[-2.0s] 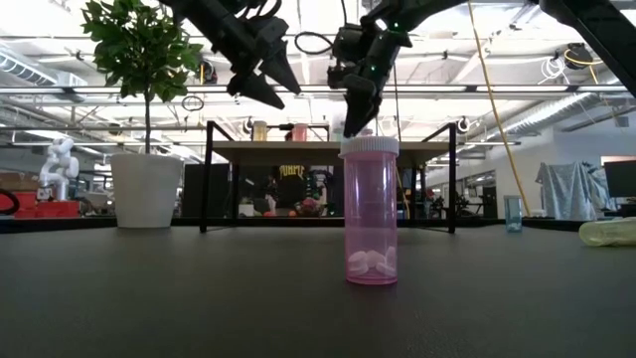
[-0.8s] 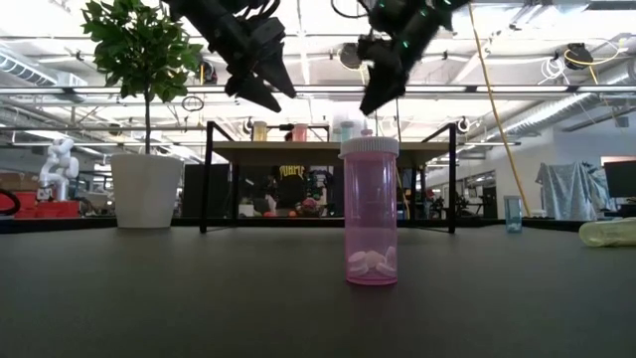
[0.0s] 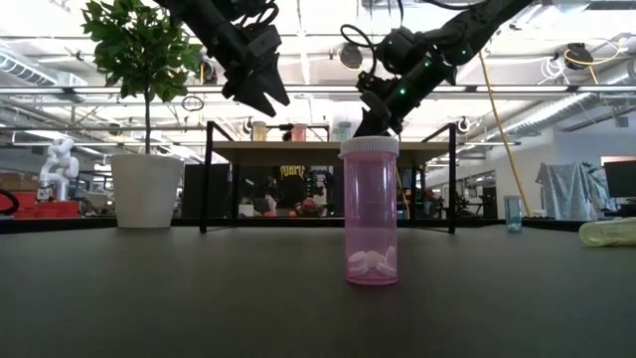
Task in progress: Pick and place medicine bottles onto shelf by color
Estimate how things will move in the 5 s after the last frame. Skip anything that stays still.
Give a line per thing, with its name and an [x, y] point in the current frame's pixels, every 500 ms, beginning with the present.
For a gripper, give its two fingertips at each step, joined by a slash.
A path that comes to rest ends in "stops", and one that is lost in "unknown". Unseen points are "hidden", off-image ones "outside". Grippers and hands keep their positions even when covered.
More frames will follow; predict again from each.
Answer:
left gripper: [288, 103]/[275, 115] [288, 103]/[275, 115] [291, 101]/[276, 114] [301, 91]/[286, 104] [313, 65]/[294, 92] [305, 51]/[283, 87] [259, 62]/[243, 101] [192, 81]/[192, 126] [124, 99]/[141, 150] [65, 101]/[98, 162] [45, 162]/[64, 182]
right gripper: [352, 139]/[357, 143] [349, 138]/[354, 142] [349, 138]/[354, 141] [368, 57]/[371, 61] [372, 11]/[374, 14] [374, 0]/[376, 0] outside outside outside [419, 26]/[425, 84] [352, 7]/[355, 51]

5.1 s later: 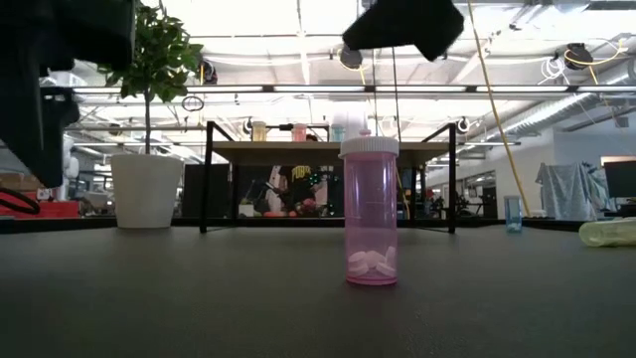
pink medicine bottle: hidden hidden hidden hidden hidden [164, 55] hidden hidden hidden [322, 7] [331, 32]
left gripper: [42, 179]/[58, 187] outside outside outside outside [161, 25]/[159, 72] outside outside outside [336, 0]/[322, 34] [328, 15]/[313, 46]
right gripper: [340, 0]/[343, 39] [283, 0]/[274, 23] [281, 0]/[271, 26] [280, 0]/[270, 27] outside outside outside outside outside [320, 0]/[323, 0] [329, 25]/[332, 26]

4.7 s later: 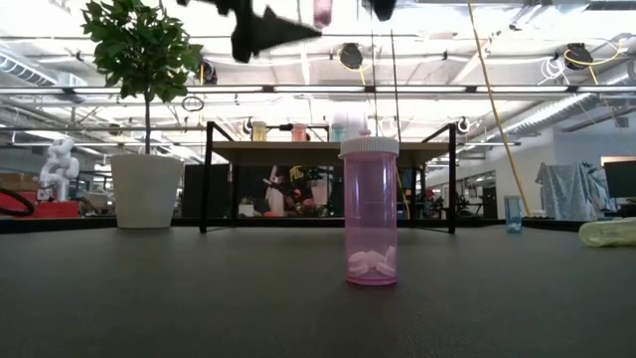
pink medicine bottle: [322, 7] [338, 49] [353, 90] [369, 132] stops
left gripper: [336, 0]/[322, 34] [322, 25]/[307, 54] [309, 50]/[291, 75] [295, 75]/[276, 95] [292, 53]/[275, 79] [288, 30]/[275, 59] [292, 0]/[278, 18] outside outside outside [487, 0]/[450, 0]
right gripper: [320, 0]/[323, 0] [334, 42]/[338, 44] [348, 84]/[353, 88] [363, 126]/[368, 131] [369, 88]/[374, 97] [375, 49]/[381, 63] [373, 4]/[380, 26] outside outside outside outside

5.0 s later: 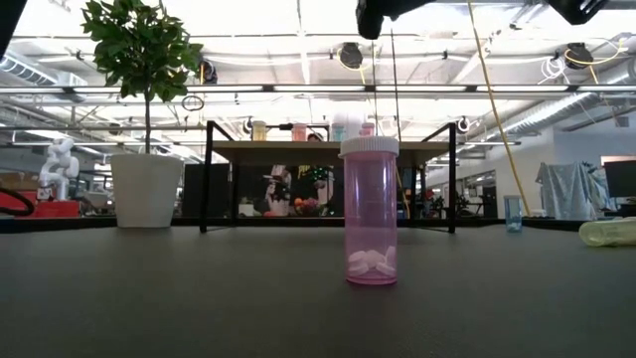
left gripper: [487, 0]/[450, 0] [499, 0]/[453, 20] [511, 0]/[456, 40] [522, 11]/[467, 71] [492, 15]/[451, 67] [492, 43]/[453, 87] [442, 43]/[419, 73] [413, 31]/[400, 53] [385, 20]/[381, 34] [386, 45]/[383, 56] [387, 67]/[380, 84]
right gripper: outside outside outside outside outside [523, 0]/[517, 13] [485, 31]/[478, 53] [482, 48]/[475, 68] [479, 65]/[472, 84] [499, 88]/[495, 104] [521, 120]/[522, 130]

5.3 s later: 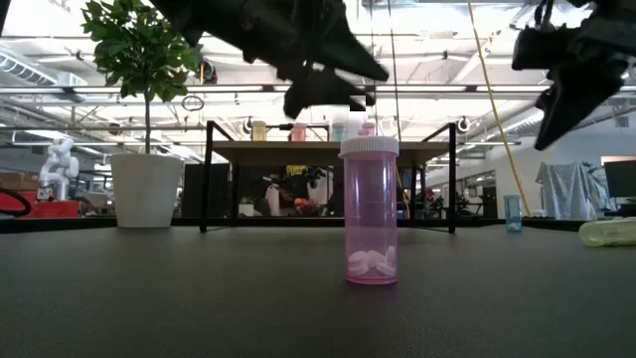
left gripper: [388, 78]/[375, 101] [365, 122]/[352, 140] [377, 80]/[361, 106] [377, 46]/[363, 77] [366, 13]/[358, 40] [336, 0]/[334, 4] [300, 1]/[301, 23] [312, 16]/[308, 36] [348, 5]/[340, 32] [328, 63]/[316, 86] [276, 58]/[269, 79]
right gripper: [535, 146]/[540, 150] [517, 134]/[523, 138] [519, 130]/[524, 133] [510, 98]/[506, 117] [496, 97]/[497, 117] [537, 139]/[547, 153] [532, 143]/[545, 154] [544, 143]/[553, 155] [544, 142]/[549, 153] [557, 156]/[571, 162] [513, 152]/[529, 159]

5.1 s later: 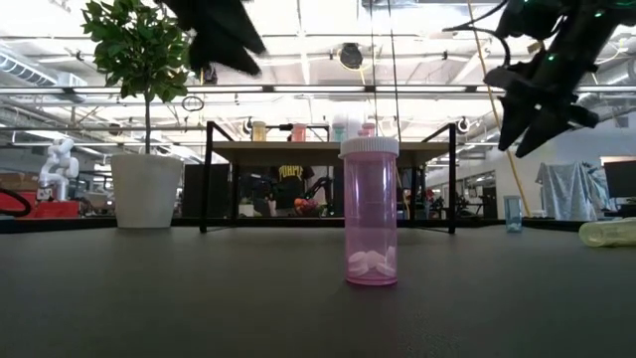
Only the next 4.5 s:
left gripper: [264, 53]/[259, 74] [193, 1]/[187, 14] [190, 22]/[184, 34] [219, 46]/[215, 58] [260, 68]/[256, 84] [295, 87]/[295, 117] [324, 104]/[332, 155] [350, 140]/[352, 182] [376, 180]/[367, 207] [401, 221]/[382, 231]
right gripper: [501, 150]/[518, 157] [492, 120]/[510, 124] [507, 170]/[527, 173] [507, 166]/[521, 173] [514, 134]/[518, 147] outside outside outside outside outside

